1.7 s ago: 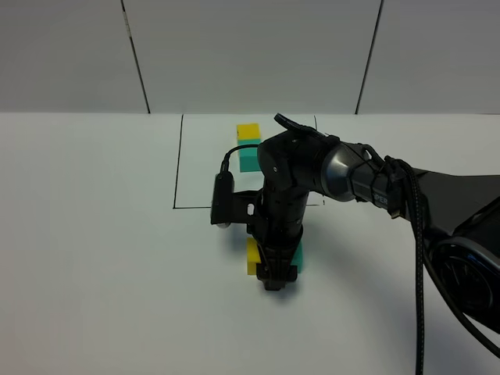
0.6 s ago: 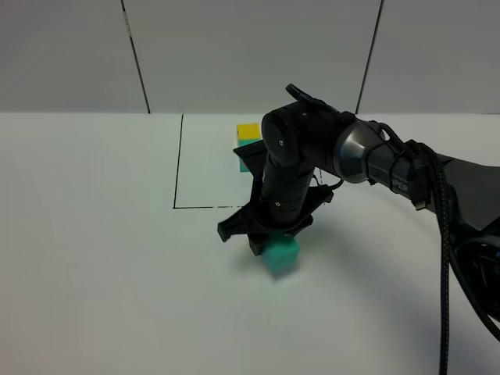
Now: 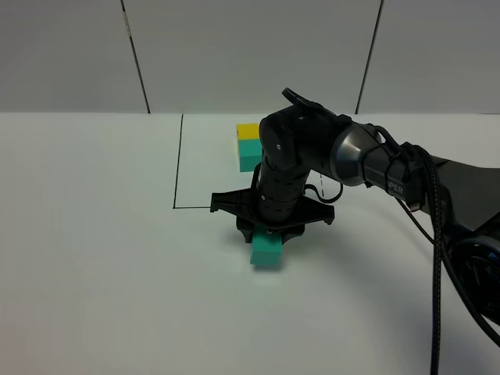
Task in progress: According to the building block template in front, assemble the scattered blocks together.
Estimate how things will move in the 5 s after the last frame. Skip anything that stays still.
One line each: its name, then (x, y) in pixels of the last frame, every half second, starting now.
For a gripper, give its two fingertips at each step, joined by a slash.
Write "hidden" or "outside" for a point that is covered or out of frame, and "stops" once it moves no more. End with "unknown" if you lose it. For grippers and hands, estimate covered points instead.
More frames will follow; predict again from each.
teal cube: (266, 247) (261, 261) (263, 267) (263, 269) (260, 269) stops
black robot gripper: (248, 241)/(283, 242) (243, 256)/(276, 255) (246, 265)/(279, 264) (246, 268)/(280, 265) (230, 268)/(289, 263) (235, 234)/(309, 226) (284, 173)/(364, 166) (391, 130)/(477, 130) outside outside outside

